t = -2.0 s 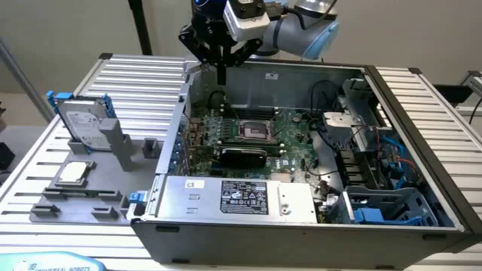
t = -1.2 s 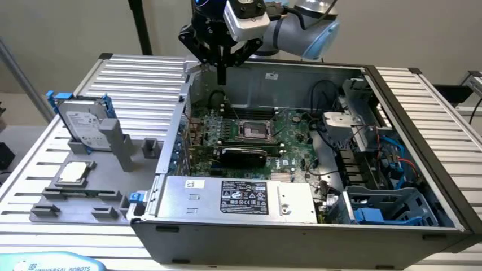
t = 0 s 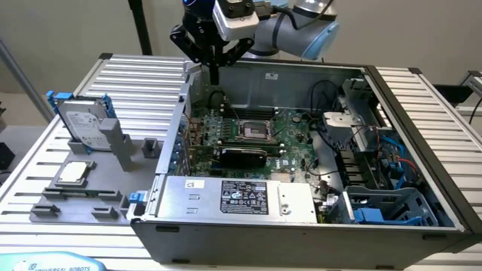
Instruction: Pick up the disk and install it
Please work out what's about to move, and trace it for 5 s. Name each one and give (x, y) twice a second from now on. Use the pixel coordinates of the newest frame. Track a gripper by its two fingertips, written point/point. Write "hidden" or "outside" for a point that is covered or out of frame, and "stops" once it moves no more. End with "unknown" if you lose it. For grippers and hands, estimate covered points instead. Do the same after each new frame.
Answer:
gripper: (214, 82)/(213, 82) (201, 82)/(201, 82) (188, 81)/(188, 81) (175, 81)/(175, 81) (162, 81)/(162, 81) (149, 80)/(148, 80) (136, 80)/(135, 80) (123, 80)/(122, 80) (110, 81)/(110, 81) (98, 82)/(97, 82) (85, 83)/(85, 83)

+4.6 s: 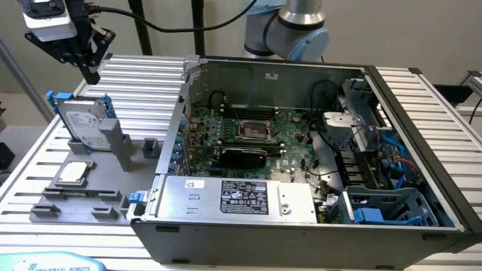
gripper: (95, 82)/(95, 82) (83, 83)/(83, 83) (73, 84)/(72, 84) (63, 85)/(63, 85) (58, 85)/(58, 85) stops

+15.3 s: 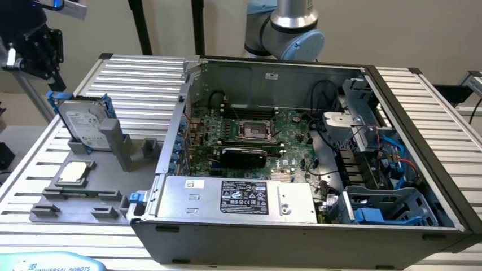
gripper: (59, 90)/(59, 90) (59, 89)/(59, 90) (59, 90)/(59, 90) (62, 86)/(57, 94) (64, 84)/(55, 97) (67, 85)/(55, 101) (69, 89)/(57, 105) (71, 92)/(60, 109) (73, 96)/(62, 112) (74, 99)/(64, 116) (76, 102)/(65, 118)

